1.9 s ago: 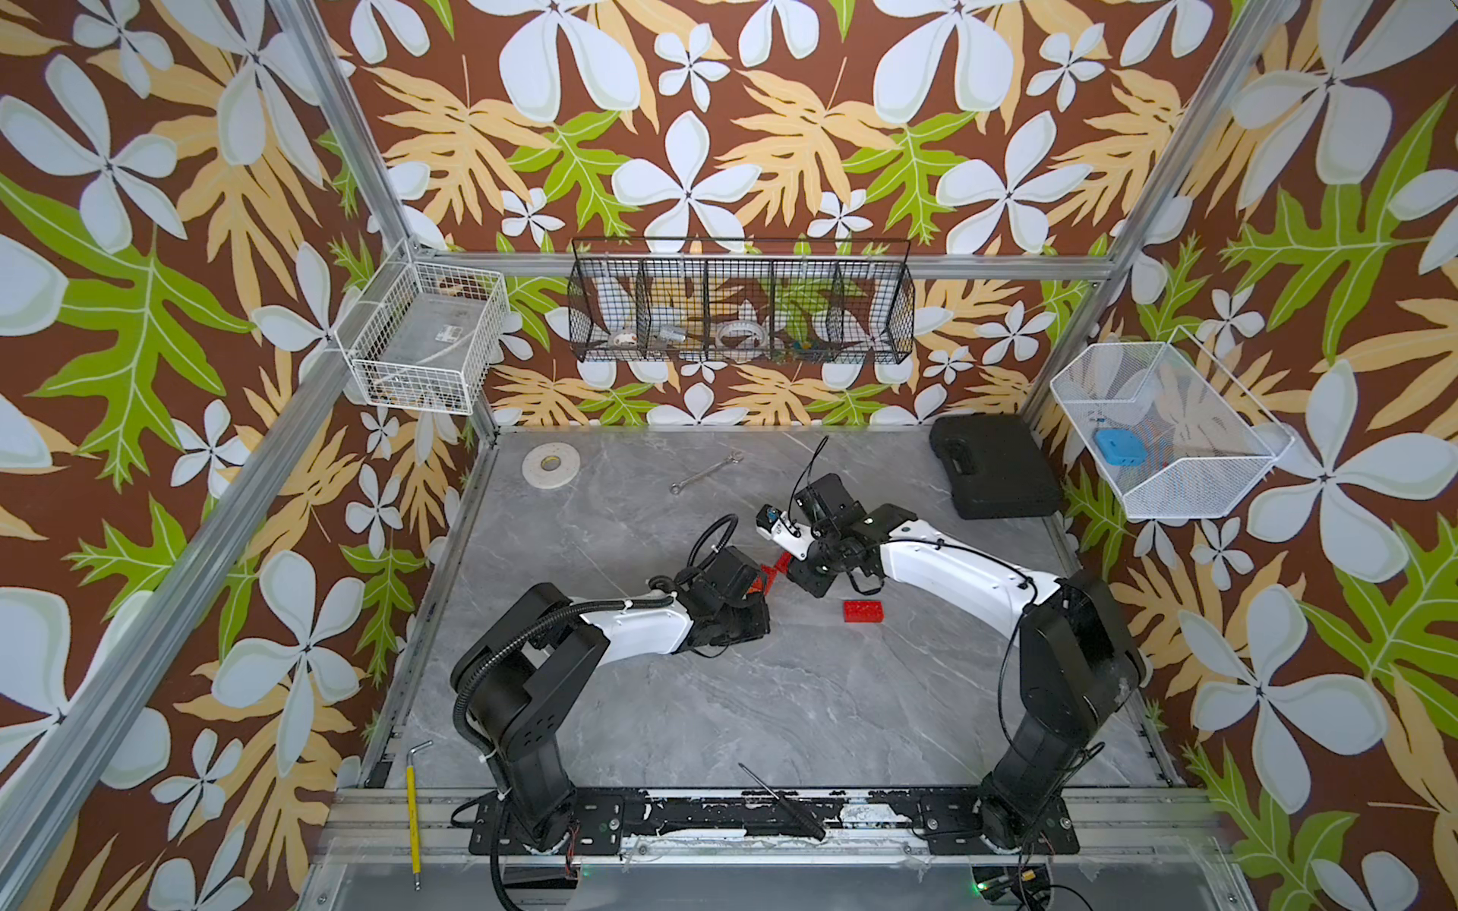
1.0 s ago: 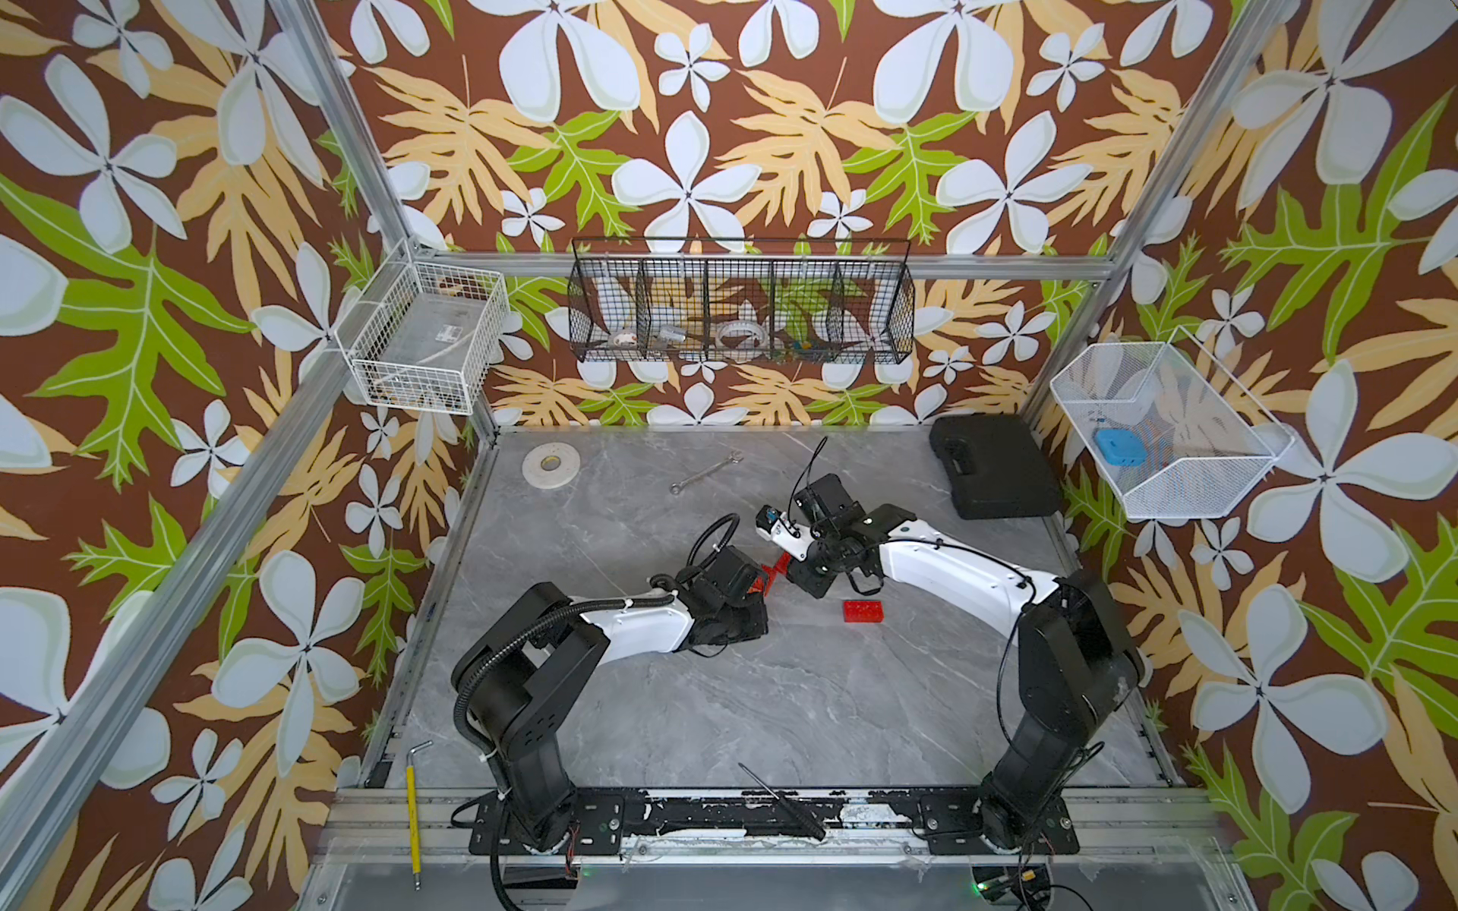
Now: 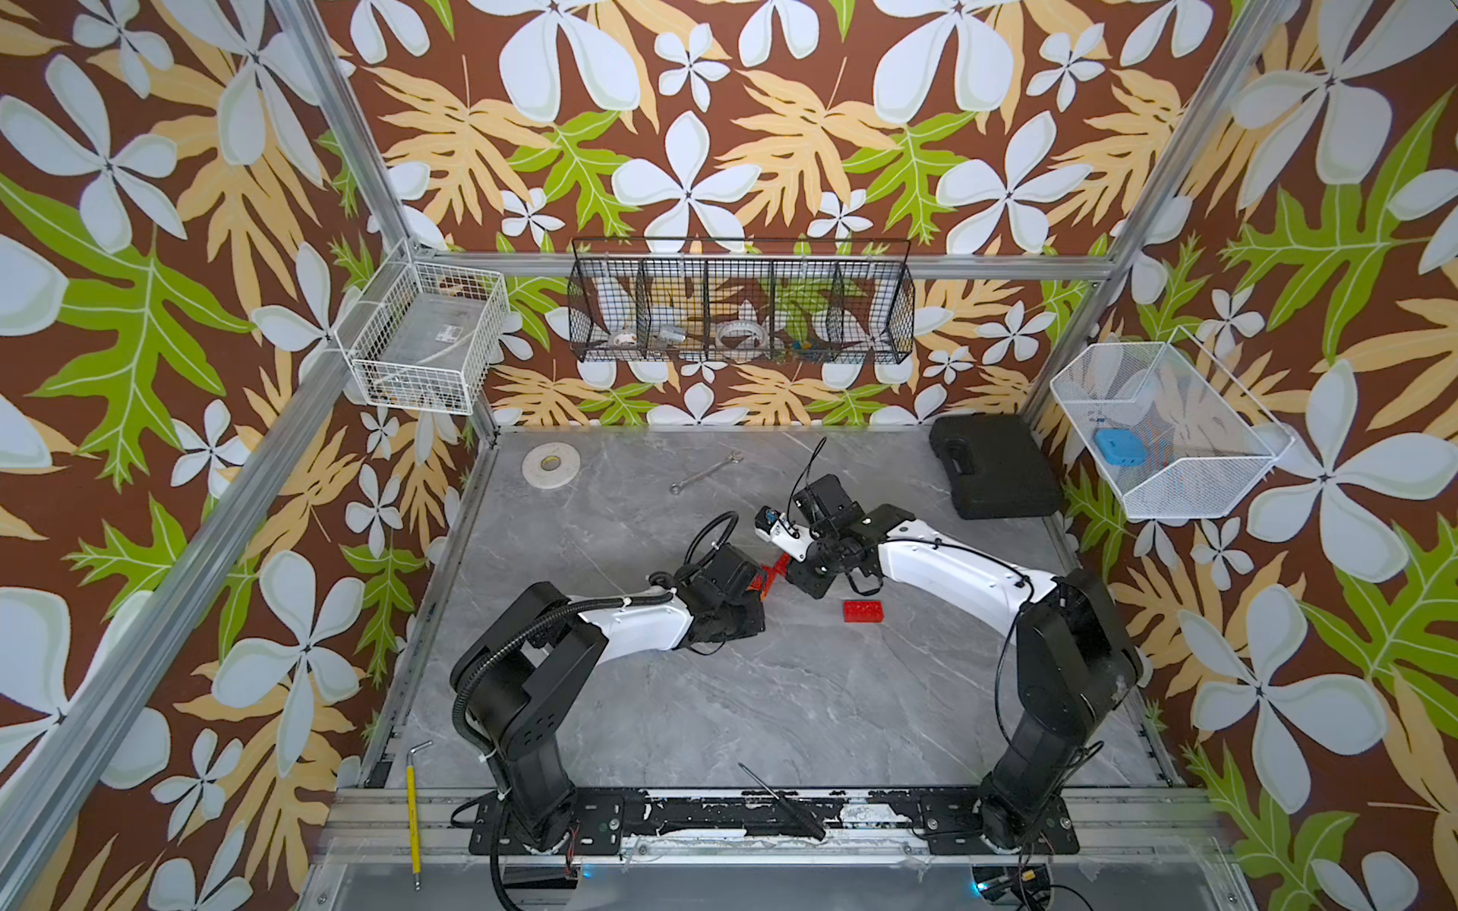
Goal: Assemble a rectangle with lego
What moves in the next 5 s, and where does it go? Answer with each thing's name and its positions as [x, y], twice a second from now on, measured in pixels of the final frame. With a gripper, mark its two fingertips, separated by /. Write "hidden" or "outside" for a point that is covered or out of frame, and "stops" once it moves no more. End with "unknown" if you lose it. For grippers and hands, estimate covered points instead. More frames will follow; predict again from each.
red lego brick: [791, 565] [791, 567] [780, 573] [765, 581] stops
robot's left gripper: [751, 621]/[758, 619] [743, 622]/[750, 621] [708, 611]/[715, 609] [705, 602]/[710, 600] [717, 599]/[721, 598] [717, 607]/[721, 605] [718, 607]/[722, 606] [719, 609]/[723, 608] [719, 610]/[723, 609] [724, 599]/[727, 598] [730, 592]/[733, 591]
robot's right gripper: [791, 577]/[799, 566] [789, 579]/[797, 568] [771, 579]/[778, 567] [769, 586]/[775, 574] stops

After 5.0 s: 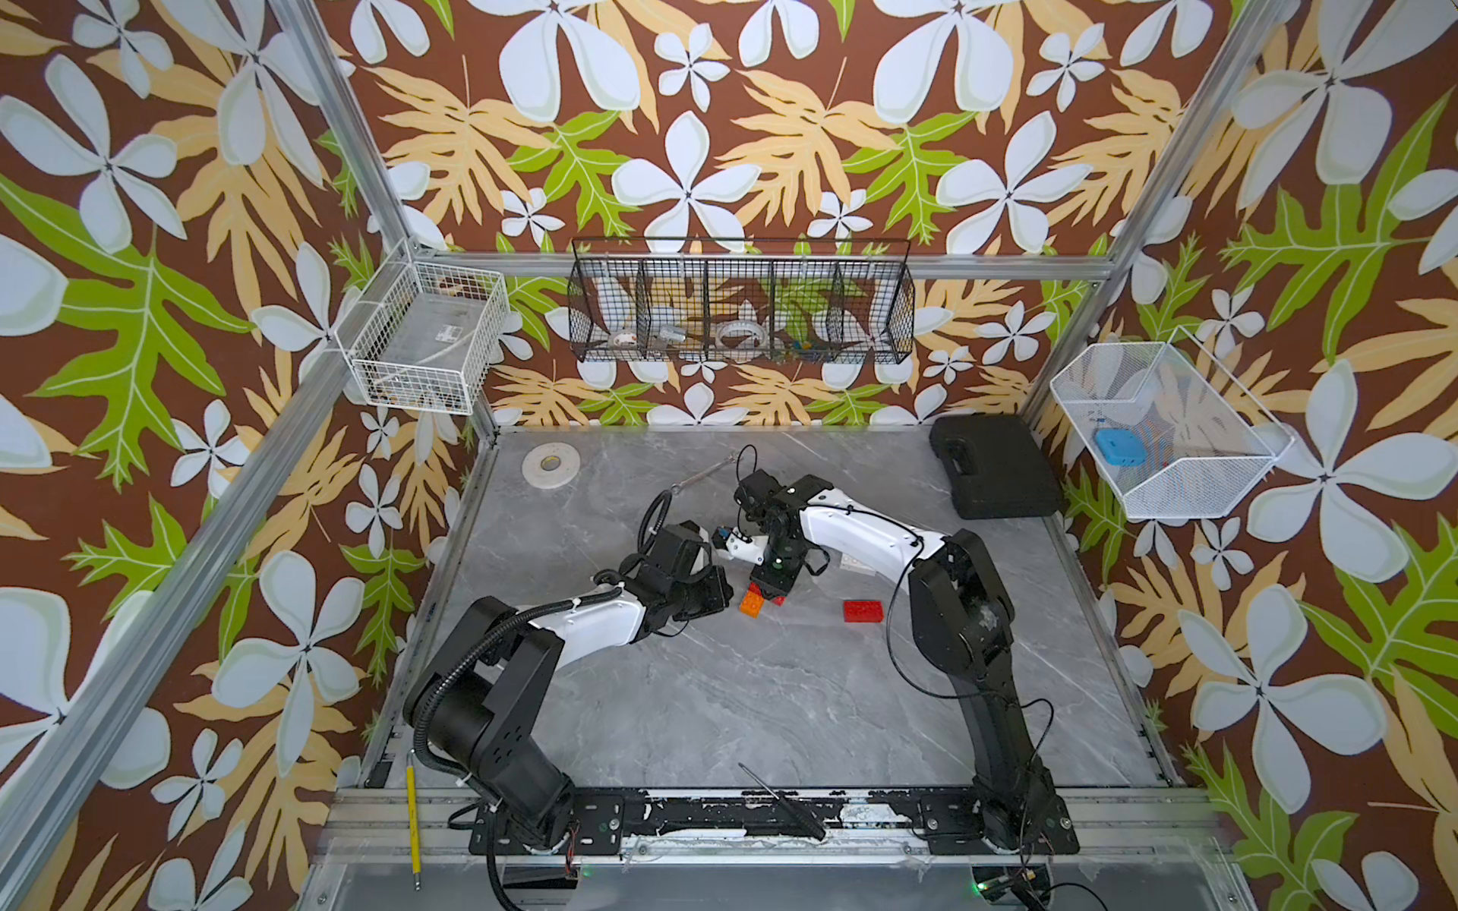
robot's right gripper: [766, 596]/[772, 584] [765, 596]/[770, 584] [765, 596]/[770, 584] [765, 596]/[771, 585] [764, 596]/[770, 584] [765, 594]/[771, 583] [759, 602]/[770, 580] [754, 594]/[767, 570] [749, 589]/[761, 571] [753, 587]/[758, 578] [743, 574]/[759, 550]

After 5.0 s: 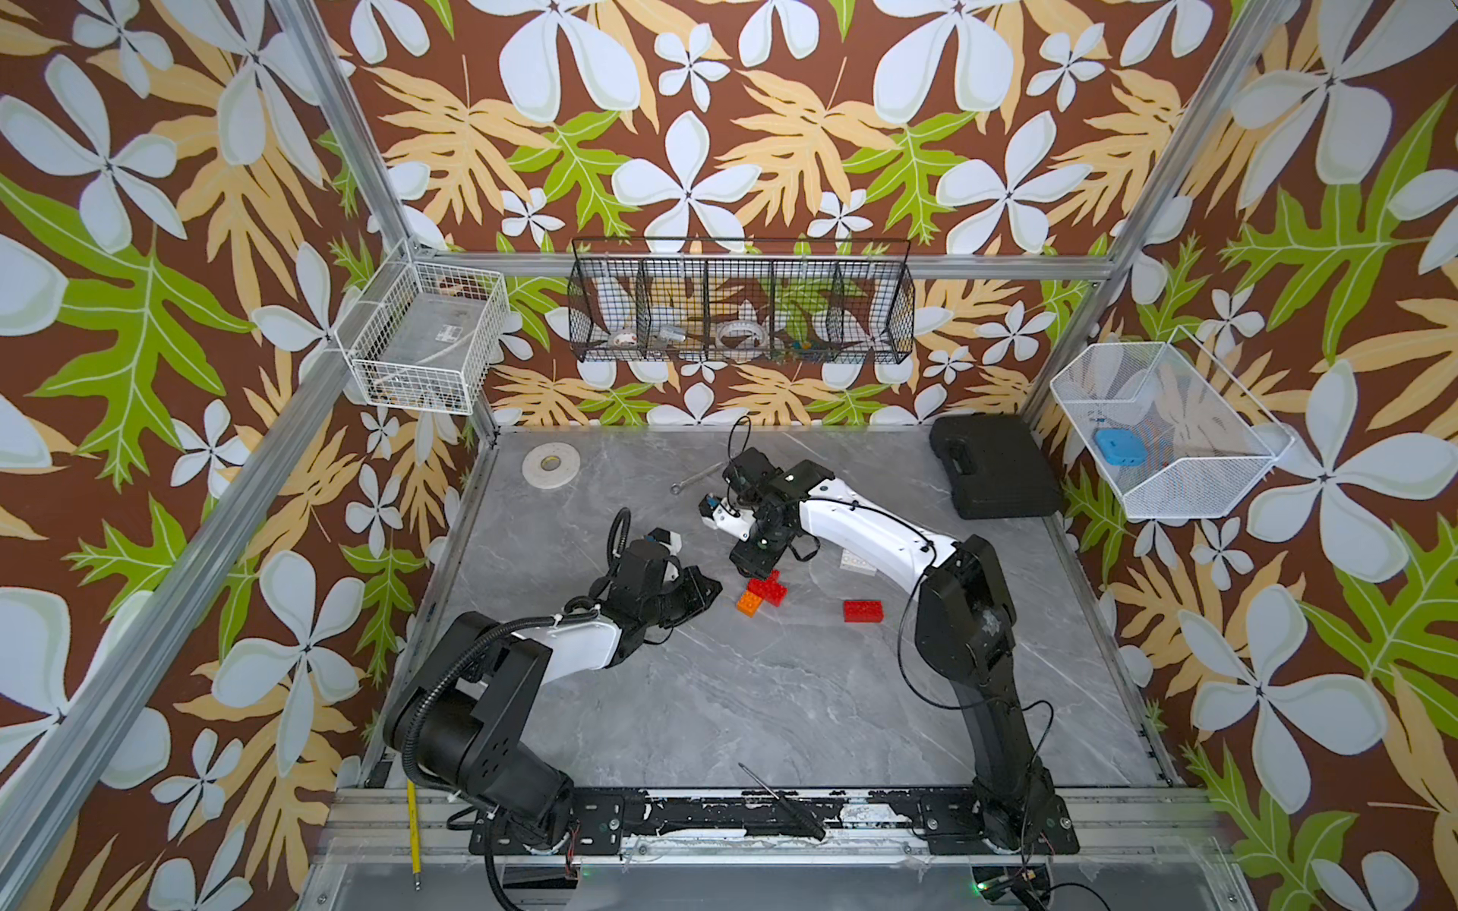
red lego brick: [861, 610] [861, 610] [861, 610] [861, 610] [861, 610] [861, 610] hidden hidden hidden hidden [779, 601]
robot's left gripper: [717, 588]/[720, 586] [727, 596]/[729, 596] [756, 619]/[758, 619] [758, 619]/[760, 618] [741, 612]/[743, 611] [736, 618]/[738, 617] [734, 622]/[737, 621] [729, 623]/[731, 622] [716, 622]/[718, 622] stops
robot's right gripper: [743, 574]/[759, 550] [812, 569]/[843, 546] [858, 584]/[899, 569] [850, 603]/[893, 593] [839, 603]/[891, 594] [842, 610]/[884, 603] [844, 607]/[878, 602] [827, 590]/[856, 582] [775, 602]/[803, 590] stops

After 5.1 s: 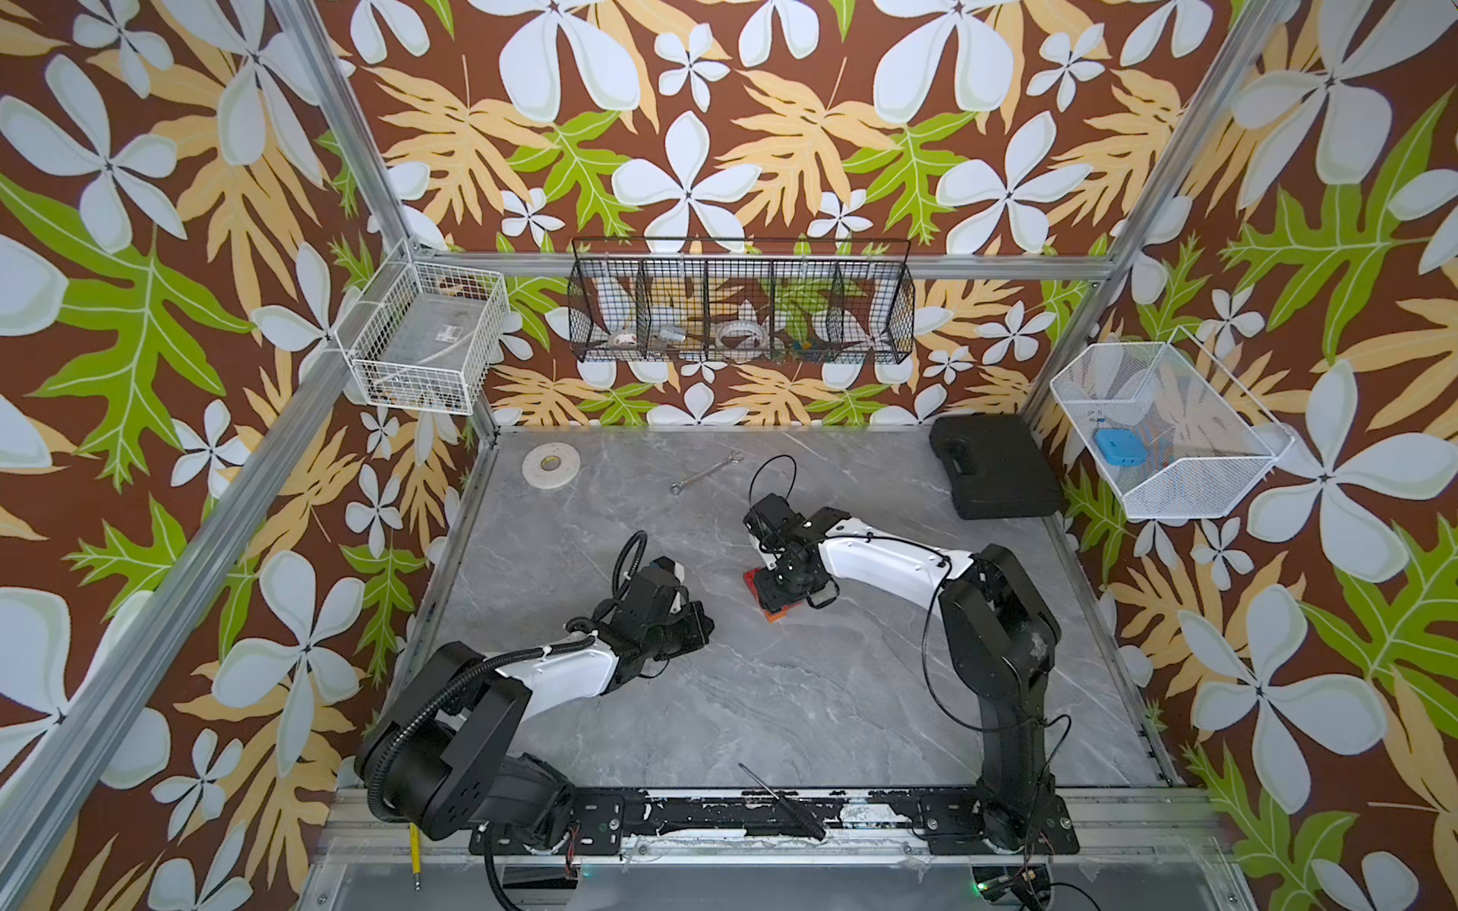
white lego brick: hidden hidden hidden [859, 560] [859, 560] [859, 560] [859, 560] [859, 560] hidden [771, 554] [767, 565]
robot's left gripper: [710, 626]/[713, 625] [708, 628]/[710, 627] [706, 619]/[709, 618] [720, 580]/[721, 580] [737, 550]/[738, 549] [743, 558]/[745, 558] [742, 562]/[744, 561] [741, 560]/[743, 560] [699, 577]/[701, 576] [681, 587]/[684, 586] [680, 591]/[683, 590]
robot's right gripper: [767, 603]/[794, 589] [766, 608]/[793, 592] [755, 598]/[797, 573] [842, 553]/[897, 554] [834, 556]/[886, 559] [837, 563]/[879, 566] [836, 558]/[874, 561] [844, 559]/[872, 558] [780, 526]/[808, 518] [750, 556]/[777, 546] [751, 565]/[778, 556]

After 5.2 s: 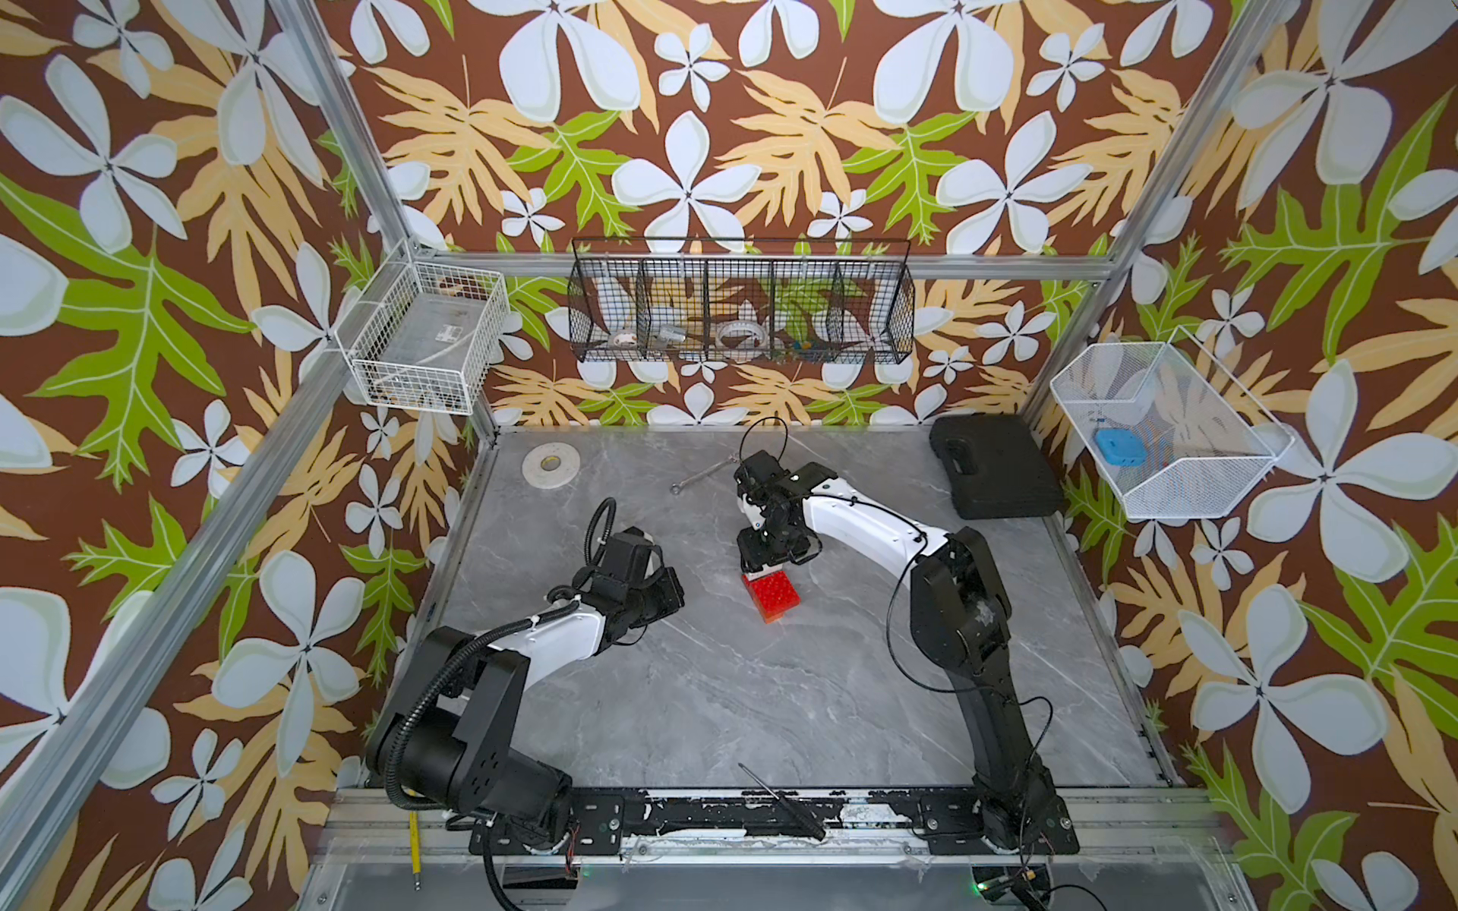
robot's left gripper: [680, 593]/[682, 592] [680, 593]/[683, 592] [680, 594]/[683, 593] [680, 596]/[683, 594] [681, 595]/[683, 594] [681, 596]/[683, 595] [681, 596]/[683, 595] [681, 592]/[684, 591] [703, 586]/[705, 585] [743, 584]/[745, 584] [752, 579]/[753, 578]
robot's right gripper: [748, 567]/[775, 558] [747, 574]/[774, 563] [752, 580]/[779, 570] [754, 572]/[781, 561] [755, 578]/[781, 568] [756, 580]/[783, 569] [757, 583]/[784, 570] [754, 584]/[787, 566] [787, 553]/[822, 537] [815, 593]/[844, 579] [803, 606]/[828, 593]

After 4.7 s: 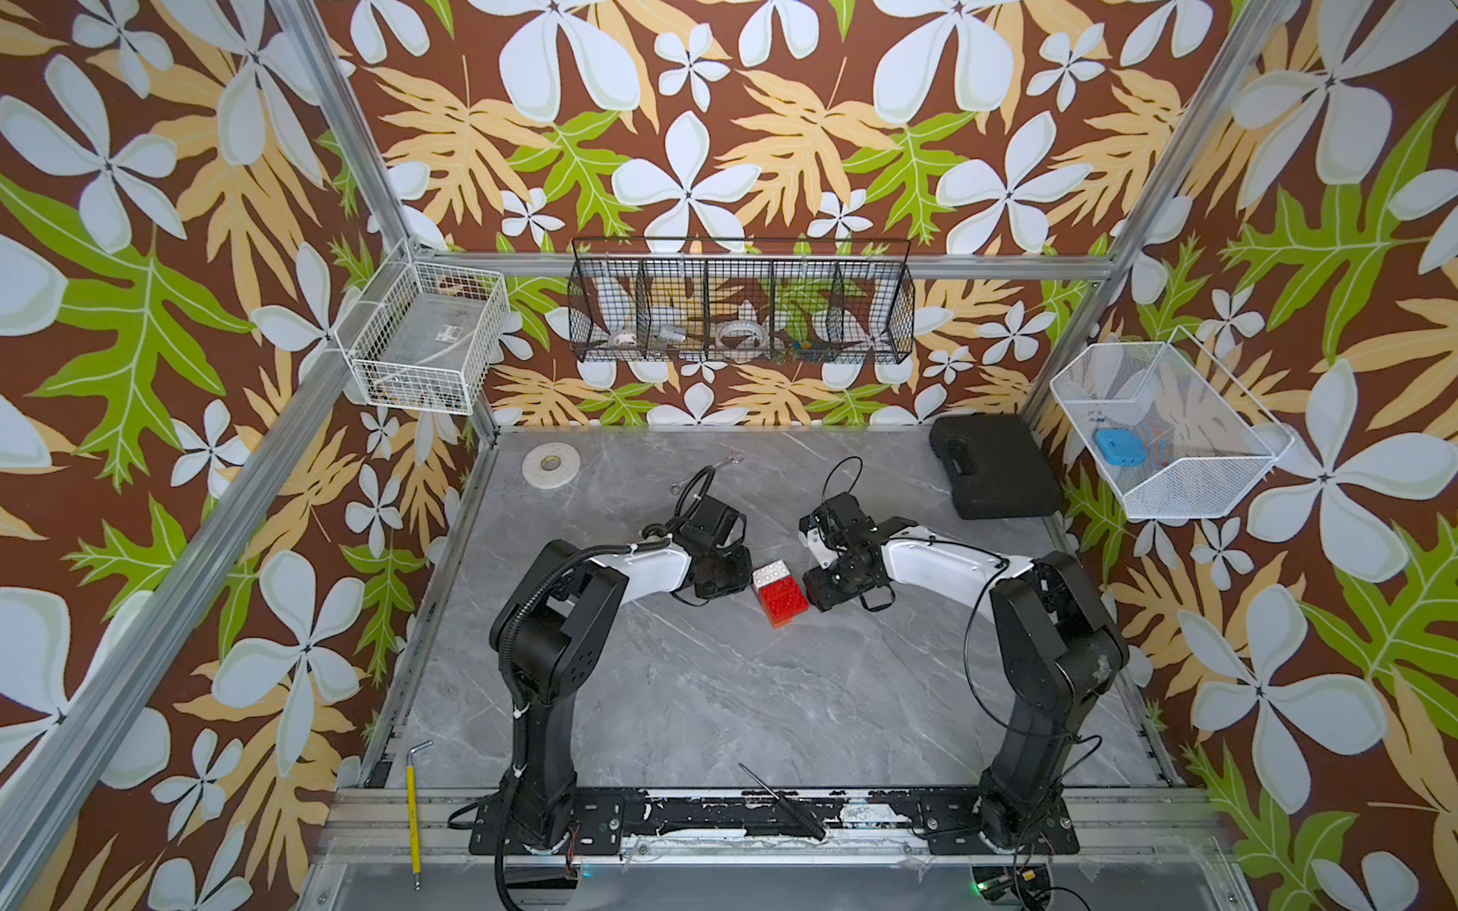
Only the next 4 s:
robot's left gripper: [748, 583]/[749, 582] [753, 576]/[755, 576] [743, 584]/[745, 583] [745, 604]/[747, 603] [714, 581]/[723, 578] [597, 541]/[652, 532] [540, 582]/[599, 570] [535, 561]/[592, 549] [530, 561]/[587, 546]
robot's right gripper: [811, 599]/[837, 586] [794, 608]/[818, 596] [804, 601]/[829, 589] [795, 579]/[819, 567] [818, 553]/[849, 540] [882, 536]/[941, 520] [921, 572]/[982, 570] [930, 552]/[988, 554] [928, 551]/[987, 553]

